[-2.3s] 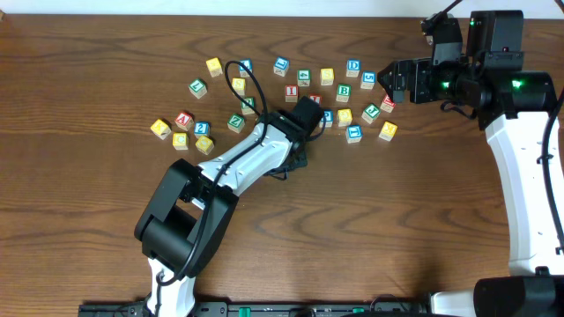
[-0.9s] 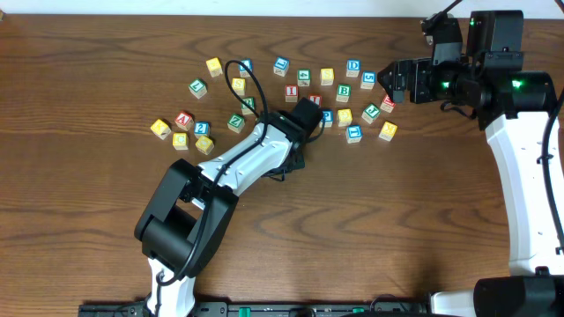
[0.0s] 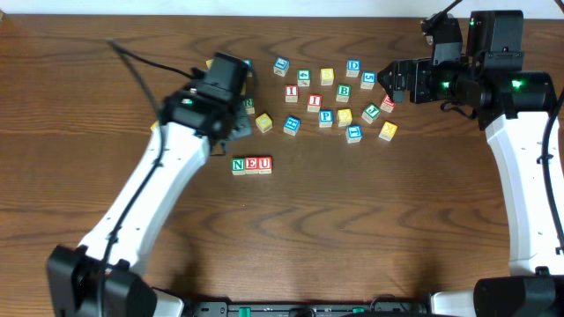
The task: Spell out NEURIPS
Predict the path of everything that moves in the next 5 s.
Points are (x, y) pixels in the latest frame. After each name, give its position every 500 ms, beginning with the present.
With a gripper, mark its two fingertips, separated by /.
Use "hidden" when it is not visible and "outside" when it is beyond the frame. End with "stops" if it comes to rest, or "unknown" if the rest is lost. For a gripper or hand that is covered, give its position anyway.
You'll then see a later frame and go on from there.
robot's left gripper: (222, 124)/(225, 124) (197, 122)/(199, 121) (197, 121)/(200, 121) (197, 112)/(203, 111) (192, 99)/(213, 95) (194, 100)/(216, 96) stops

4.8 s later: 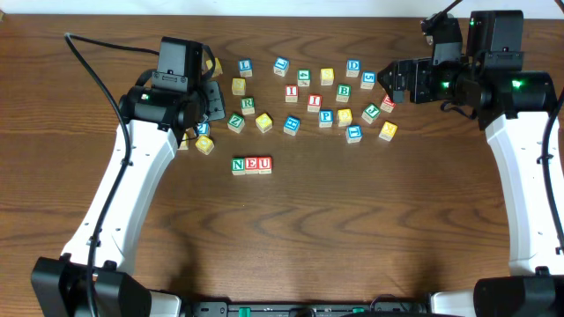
robot's left gripper: (195, 103)/(215, 99) (194, 104)/(215, 101) (195, 104)/(215, 101) (201, 105)/(221, 102) (207, 110)/(227, 108) stops

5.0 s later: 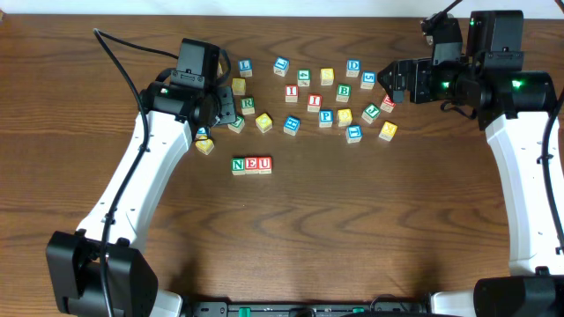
robot's left gripper: (207, 109)/(227, 106) (207, 108)/(227, 106) (208, 100)/(228, 98) (214, 72)/(236, 71) (231, 91)/(259, 91) (236, 91)/(270, 92) (237, 97)/(263, 97) (238, 94)/(260, 94) (239, 105)/(255, 105) (244, 103)/(252, 103) (237, 85)/(247, 85)

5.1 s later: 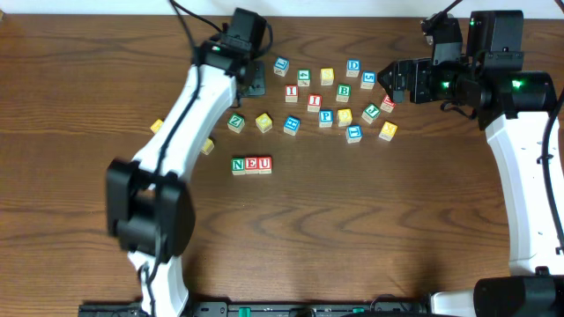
robot's left gripper: (233, 84)/(244, 84) (256, 133)/(267, 134) (280, 160)/(290, 161) (281, 163)/(291, 164) (281, 164)/(291, 165) (279, 165)/(289, 165) (277, 166)/(287, 166) (278, 165)/(288, 164) (278, 163)/(288, 163) (275, 164)/(289, 163) (273, 163)/(290, 164)

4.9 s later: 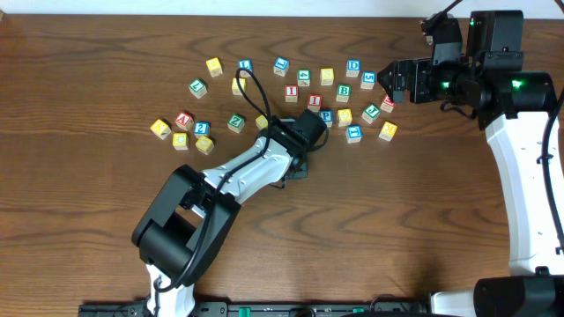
robot's left gripper: (273, 165)/(289, 166) (276, 147)/(293, 148) (289, 151)/(293, 151) (292, 155)/(293, 155) (294, 157)/(295, 157) (296, 160)/(297, 160) (293, 161)/(294, 161) (293, 158)/(295, 158) (294, 154)/(296, 155) (291, 152)/(293, 152) (288, 153)/(289, 153)

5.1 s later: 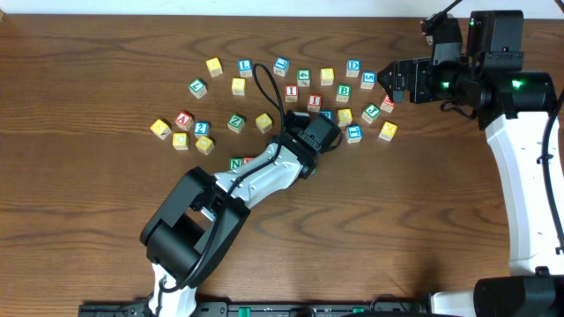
robot's left gripper: (287, 154)/(289, 154) (285, 156)/(287, 157) (290, 156)/(291, 157) (292, 141)/(294, 141) (259, 108)/(271, 108) (227, 71)/(254, 69) (229, 40)/(266, 41) (245, 60)/(279, 61) (263, 82)/(295, 84) (272, 87)/(300, 89) (279, 92)/(295, 93)

